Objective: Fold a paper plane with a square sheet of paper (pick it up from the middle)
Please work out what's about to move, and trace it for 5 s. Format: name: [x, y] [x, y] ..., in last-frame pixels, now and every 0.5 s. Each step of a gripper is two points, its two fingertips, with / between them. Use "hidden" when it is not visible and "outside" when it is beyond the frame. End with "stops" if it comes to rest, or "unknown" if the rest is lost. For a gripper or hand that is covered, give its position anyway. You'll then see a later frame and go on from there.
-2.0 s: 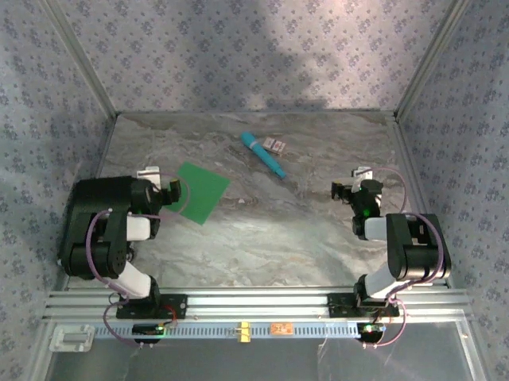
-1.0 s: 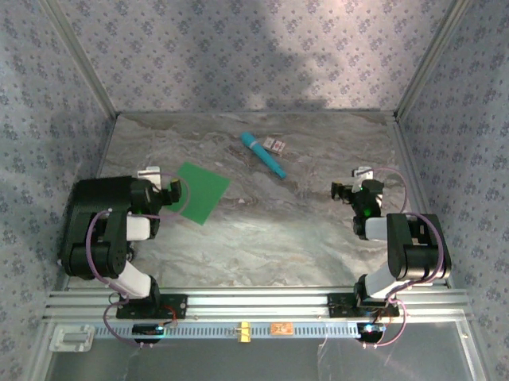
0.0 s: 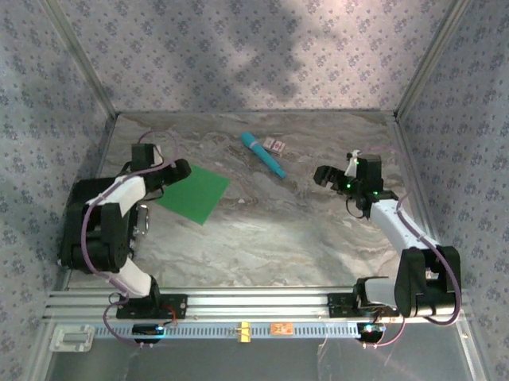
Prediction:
green square paper: [193, 192] [193, 192] [204, 198] [225, 220] [227, 223] [233, 224] [243, 226] stops
robot's left gripper: [164, 180]/[186, 170] [179, 189]/[200, 180] [189, 200]/[210, 188] [211, 224]/[233, 209] [209, 213]/[233, 208] [216, 215]/[240, 209] [220, 217]/[246, 212] [225, 214]/[251, 213] [226, 222]/[253, 222] stops
robot's right gripper: [318, 173]/[340, 182] [300, 184]/[321, 192] [300, 188]/[322, 197] [301, 194]/[322, 205] [294, 196]/[316, 207] [300, 191]/[322, 203] [298, 192]/[320, 203] [295, 198]/[317, 209] [294, 202]/[317, 214] stops

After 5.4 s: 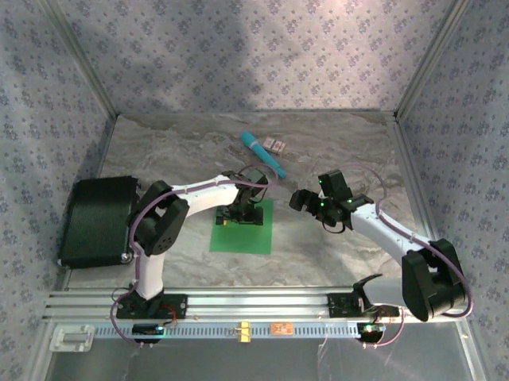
green square paper: [243, 226] [243, 226] [243, 226] [248, 222] [257, 212] [266, 203] [272, 210] [277, 217] [277, 218] [269, 220] [267, 220]
robot's left gripper: [227, 224]/[254, 225] [227, 224]/[254, 225] [229, 224]/[254, 225] [235, 222]/[249, 223] [242, 215]/[252, 215] [258, 204]/[268, 201] [270, 212]/[278, 208] [269, 218]/[277, 214] [264, 220]/[276, 215] [253, 219]/[265, 216] [250, 219]/[261, 217]
robot's right gripper: [294, 204]/[317, 215] [293, 204]/[316, 215] [292, 203]/[315, 214] [295, 200]/[318, 211] [306, 193]/[330, 206] [311, 189]/[333, 203] [302, 190]/[322, 202] [299, 191]/[318, 201] [296, 192]/[315, 203] [292, 196]/[312, 206] [291, 198]/[311, 208]

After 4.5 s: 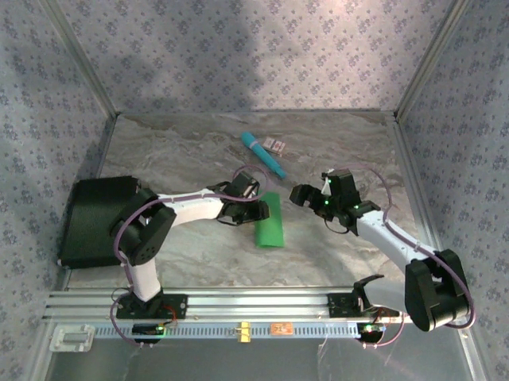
robot's right gripper: [292, 196]/[312, 206] [291, 198]/[311, 208] [291, 198]/[311, 209] [290, 199]/[311, 209] [290, 199]/[310, 210] [289, 199]/[310, 210] [289, 200]/[309, 210] [291, 203]/[303, 209] [283, 211]/[284, 211] [272, 212]/[273, 212] [273, 215]/[273, 216]

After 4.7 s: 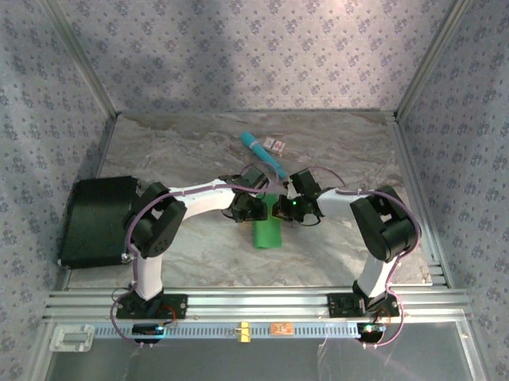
robot's left gripper: [248, 219]/[261, 218] [249, 218]/[264, 217] [258, 201]/[262, 200] [268, 212]/[268, 212] [258, 223]/[258, 223] [259, 221]/[260, 221] [262, 230]/[262, 230] [261, 231]/[261, 231] [264, 232]/[264, 231] [262, 237]/[263, 237] [264, 237]/[265, 237]

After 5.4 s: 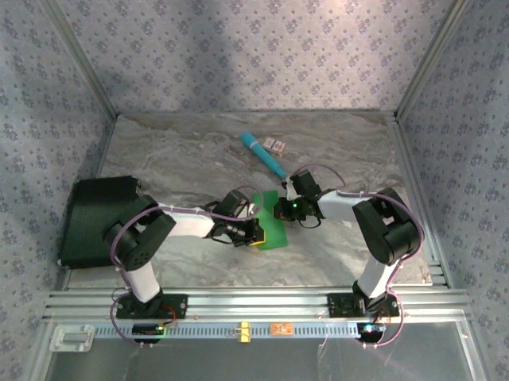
robot's left gripper: [264, 242]/[264, 241] [261, 248]/[262, 248] [258, 252]/[260, 252] [250, 218]/[251, 217] [256, 214]/[258, 213] [255, 215]/[256, 214] [257, 206]/[258, 206] [256, 206]/[257, 205] [256, 202]/[257, 202] [254, 198]/[255, 198] [252, 197]/[253, 197]

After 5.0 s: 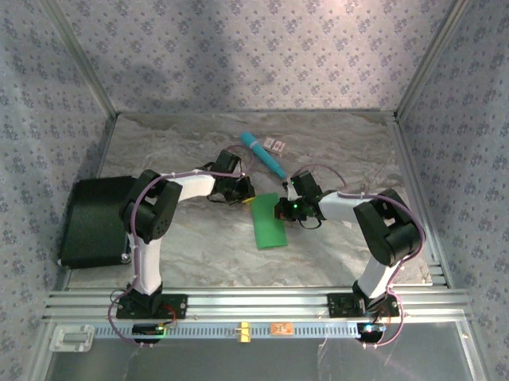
robot's left gripper: [252, 197]/[253, 196] [246, 191]/[247, 191] [260, 195]/[262, 195] [261, 214]/[263, 213] [258, 215]/[261, 214] [258, 223]/[260, 223] [257, 217]/[259, 216] [262, 197]/[264, 196] [259, 203]/[261, 203] stops
robot's right gripper: [276, 215]/[277, 215] [277, 215]/[277, 215] [277, 215]/[277, 215] [277, 215]/[277, 215] [277, 215]/[277, 215] [277, 215]/[277, 215] [279, 215]/[280, 215] [291, 213]/[296, 215] [286, 226]/[294, 231] [280, 231]/[286, 235] [277, 223]/[282, 227]

